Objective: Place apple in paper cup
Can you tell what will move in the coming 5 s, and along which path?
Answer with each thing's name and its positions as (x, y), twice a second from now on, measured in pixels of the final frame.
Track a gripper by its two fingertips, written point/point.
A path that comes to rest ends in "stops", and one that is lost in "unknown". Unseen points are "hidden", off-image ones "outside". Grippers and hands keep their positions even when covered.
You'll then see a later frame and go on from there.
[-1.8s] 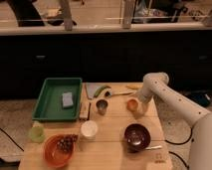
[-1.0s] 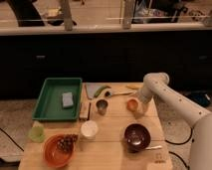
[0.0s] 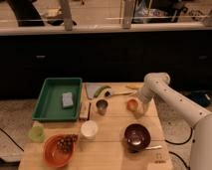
red apple: (132, 105) (133, 105) (133, 106) (134, 106) (134, 107) (135, 107) (135, 108) (135, 108) (133, 108) (132, 109) (130, 109)
robot's right gripper: (143, 113)/(130, 98) (143, 113)/(130, 98) (143, 113)/(130, 98) (139, 111)/(131, 102) (135, 107)/(134, 106) (136, 107)/(134, 105) (137, 109)/(133, 104) (138, 109)/(134, 104) (140, 110)/(133, 103) (138, 108)/(136, 106) (136, 106)/(135, 105)

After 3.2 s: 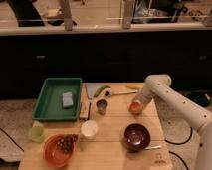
red apple: (135, 108) (134, 108) (133, 109) (131, 109) (130, 109) (129, 110) (127, 110) (126, 110) (124, 111) (123, 111) (122, 111)
robot's right gripper: (138, 109)/(133, 103) (138, 109)/(134, 105) (139, 110)/(134, 104) (137, 107)/(137, 106) (135, 105)/(134, 104) (130, 104)/(128, 102) (131, 109)/(125, 104) (127, 107)/(124, 105) (123, 109)/(121, 108) (120, 109)/(119, 108) (119, 109)/(118, 109)

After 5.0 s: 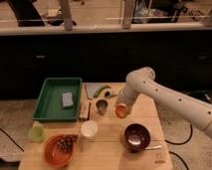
red apple: (122, 111) (119, 113) (117, 114) (115, 115) (113, 117) (111, 118) (109, 119) (107, 120) (105, 122) (103, 123) (101, 124)
robot's right gripper: (119, 109)/(118, 109) (117, 110)/(115, 109) (114, 111)/(113, 110) (111, 112)/(110, 111) (108, 113)/(106, 112) (104, 115)/(102, 115) (101, 117)/(100, 117) (99, 119)/(98, 119) (98, 121)/(96, 121) (97, 122)/(95, 122) (97, 124)/(95, 124)

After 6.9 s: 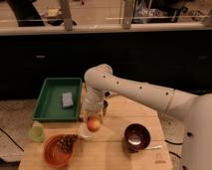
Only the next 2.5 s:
red apple: (94, 124) (90, 124) (86, 123) (86, 127) (87, 130) (87, 130)
robot's right gripper: (89, 124)/(87, 124) (86, 123)/(84, 123) (92, 124)/(74, 123) (96, 123)/(70, 123) stops

